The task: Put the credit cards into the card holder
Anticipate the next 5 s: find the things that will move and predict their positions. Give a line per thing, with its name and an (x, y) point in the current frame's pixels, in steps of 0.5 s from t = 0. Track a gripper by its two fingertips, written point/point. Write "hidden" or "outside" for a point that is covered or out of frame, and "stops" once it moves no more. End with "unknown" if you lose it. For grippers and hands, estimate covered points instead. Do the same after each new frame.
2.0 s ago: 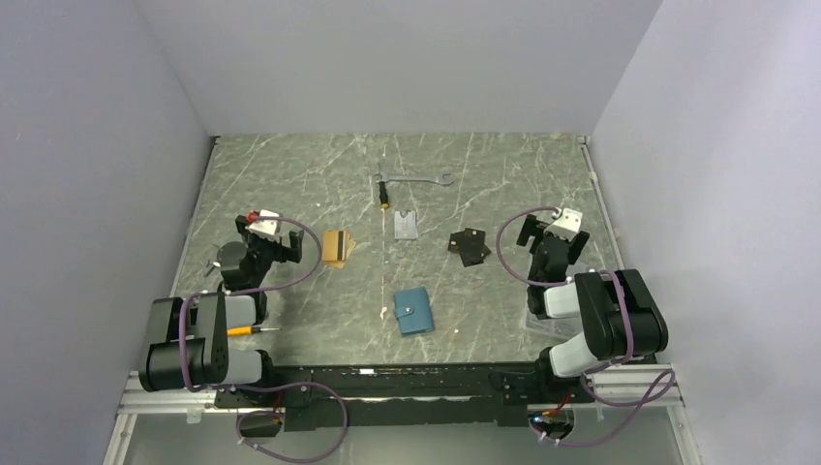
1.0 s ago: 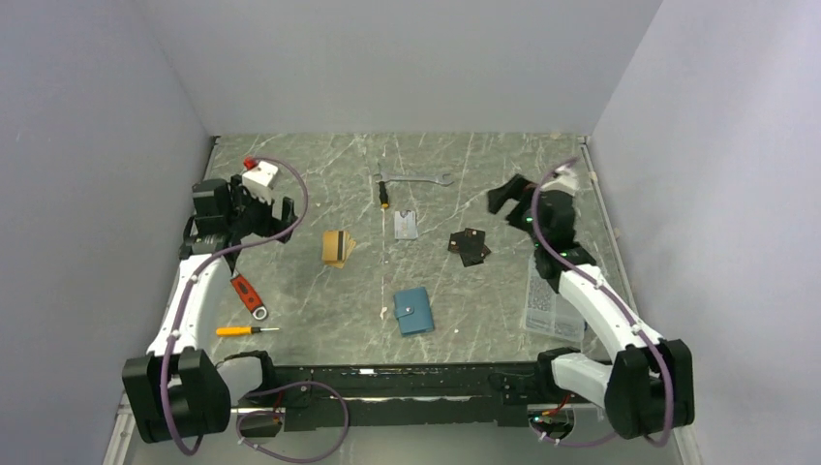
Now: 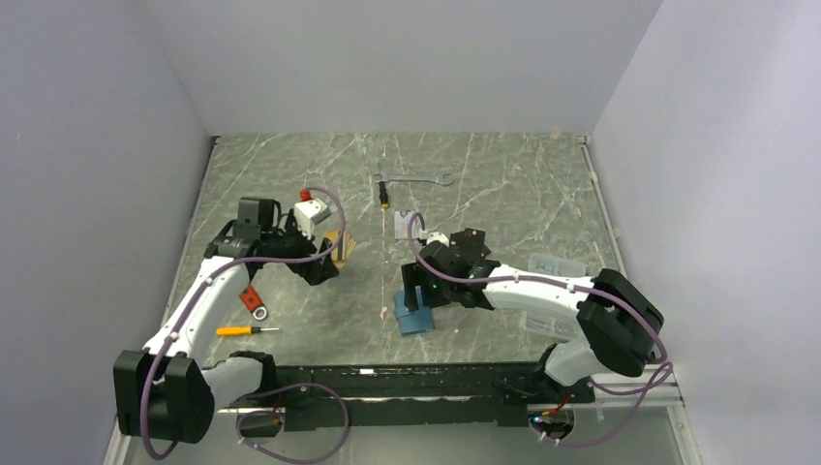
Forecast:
blue card holder: (413, 311) (412, 311) (412, 311) (405, 305) (392, 296) (380, 287) (372, 276) (372, 258) (372, 247) (371, 251) (361, 274)
robot's left gripper: (317, 251)/(338, 272) (353, 270)/(361, 302) (367, 275)/(370, 309) (368, 246)/(373, 276) (365, 252)/(364, 281) (366, 265)/(363, 289) (369, 280)/(369, 281) (373, 253)/(373, 254) (373, 243)/(373, 244) (370, 233)/(371, 244) (360, 234)/(357, 264)
robot's right gripper: (406, 302)/(435, 296) (412, 305)/(426, 305) (418, 304)/(418, 304) (406, 297)/(407, 297) (388, 284)/(388, 283) (382, 276)/(382, 276) (375, 270)/(375, 269) (404, 263)/(419, 246) (386, 250)/(397, 235) (387, 241)/(388, 241) (371, 277)/(371, 275)

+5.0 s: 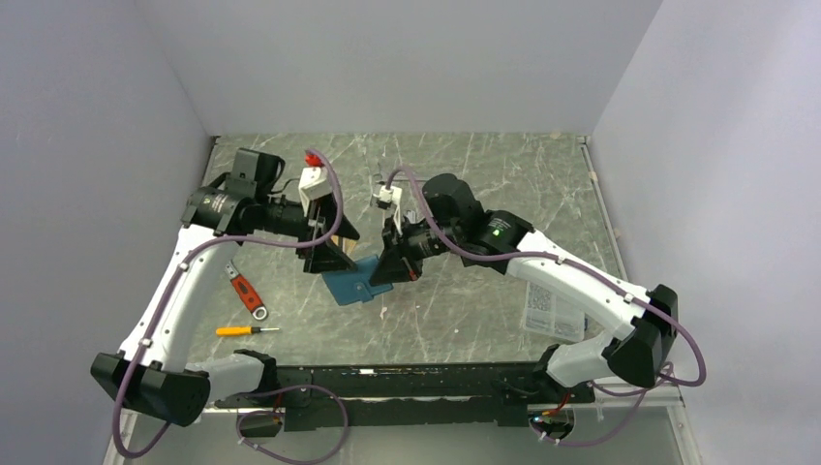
blue card holder: (358, 280) (357, 283) (359, 273) (362, 242) (356, 235) (356, 232) (354, 229) (350, 225) (350, 218) (351, 222) (353, 230)
robot's left gripper: (359, 237)/(357, 267) (351, 270)/(351, 288) (356, 281)/(356, 281) (362, 246)/(362, 246) (356, 245)/(356, 245) (355, 240)/(355, 240) (355, 241)/(355, 241) (353, 236)/(353, 236) (352, 228)/(352, 228) (353, 234)/(353, 234) (352, 237)/(352, 237)
robot's right gripper: (371, 279)/(372, 277) (367, 284)/(367, 283) (369, 268)/(373, 253) (398, 222)/(421, 207) (368, 260)/(388, 237) (357, 249)/(372, 232) (361, 239)/(376, 224) (359, 233)/(363, 229) (361, 221)/(361, 221) (382, 211)/(383, 211) (376, 226)/(402, 215)

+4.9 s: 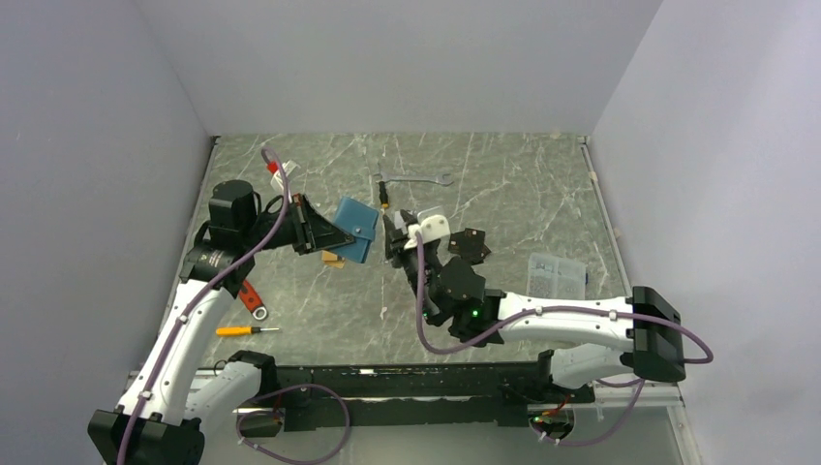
blue card holder: (353, 230) (349, 227) (345, 223) (343, 218) (346, 216) (348, 222) (349, 225) (347, 222) stops
robot's right gripper: (384, 215)/(399, 210) (365, 244)/(388, 224) (354, 237)/(369, 223) (349, 223)/(350, 223) (356, 213)/(356, 212) (393, 194)/(393, 194) (370, 224)/(399, 207) (356, 249)/(378, 225) (349, 233)/(365, 218) (343, 220)/(359, 209) (352, 218)/(353, 218)

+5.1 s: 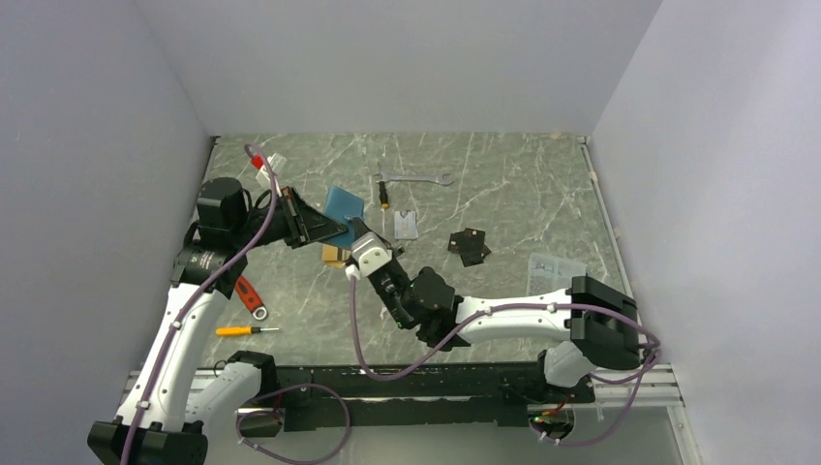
blue card holder: (341, 217) (343, 223) (343, 226) (341, 224) (339, 222) (335, 215) (334, 211) (339, 219) (350, 235) (385, 276) (401, 297)
robot's left gripper: (345, 228)/(345, 227) (345, 233)/(345, 233) (343, 232)/(344, 232) (342, 232)/(342, 232) (342, 231)/(342, 231) (338, 225)/(338, 225) (337, 220)/(337, 220) (340, 224)/(340, 224) (351, 243)/(351, 243) (383, 282)/(384, 282) (397, 303)/(401, 303)
robot's right gripper: (355, 217)/(356, 216) (372, 223)/(389, 210) (349, 249)/(366, 227) (346, 230)/(362, 213) (346, 228)/(356, 216) (342, 218)/(343, 217) (343, 211)/(343, 211) (360, 195)/(360, 195) (383, 202)/(403, 196) (436, 231)/(456, 230) (448, 234)/(467, 234)

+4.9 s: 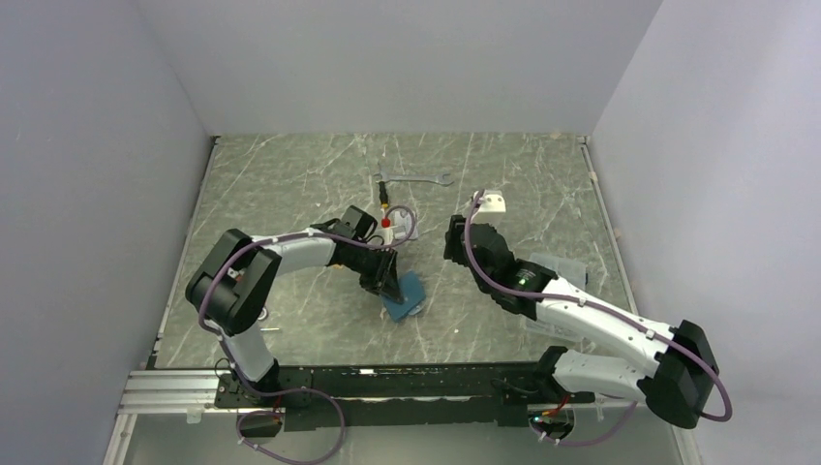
robot's left gripper: (399, 301)/(402, 301) (374, 299)/(392, 309) (318, 220)/(343, 233) (306, 244)/(332, 245) (308, 246)/(330, 246) (321, 243)/(340, 244) (333, 248)/(339, 249) (336, 247)/(336, 247) stops
robot's right gripper: (448, 233)/(467, 233) (439, 237)/(459, 236) (395, 208)/(423, 207) (363, 223)/(380, 222) (351, 231)/(368, 230) (354, 216)/(370, 217) (358, 234)/(371, 236) (355, 242)/(365, 245) (349, 243)/(357, 246) stops

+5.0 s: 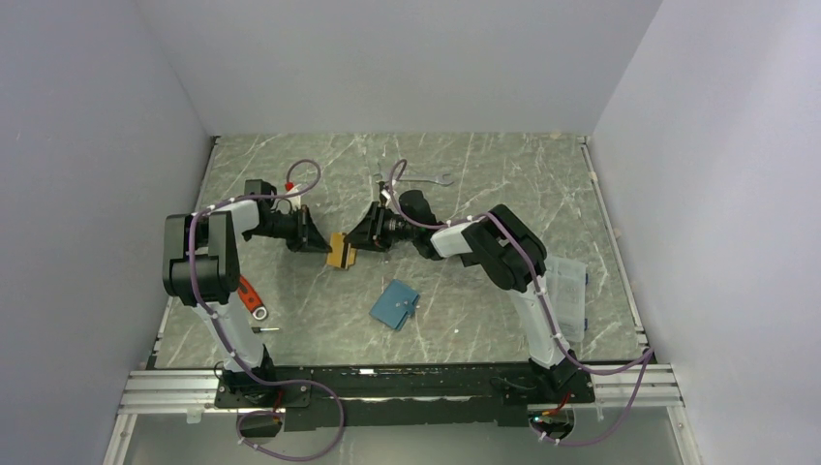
gold credit card with black stripe: (340, 250) (340, 247) (343, 243) (345, 239) (344, 237) (340, 238) (336, 239) (334, 240) (330, 240) (327, 240) (323, 240)
robot's left gripper: (331, 249)/(331, 249) (332, 245)/(332, 245) (335, 243)/(335, 243) (336, 240)/(336, 240) (336, 236)/(336, 236) (336, 235)/(337, 234) (337, 237)/(337, 237) (334, 236)/(334, 236) (329, 235)/(329, 235) (326, 234)/(325, 234) (323, 233)/(322, 235)
robot's right gripper: (344, 240)/(351, 245) (349, 243)/(357, 249) (346, 236)/(351, 242) (347, 236)/(348, 237) (346, 234)/(346, 235) (341, 234)/(341, 234) (338, 236)/(338, 236) (338, 237)/(338, 237) (333, 245)/(335, 246) (324, 250)/(324, 250) (318, 252)/(318, 252)

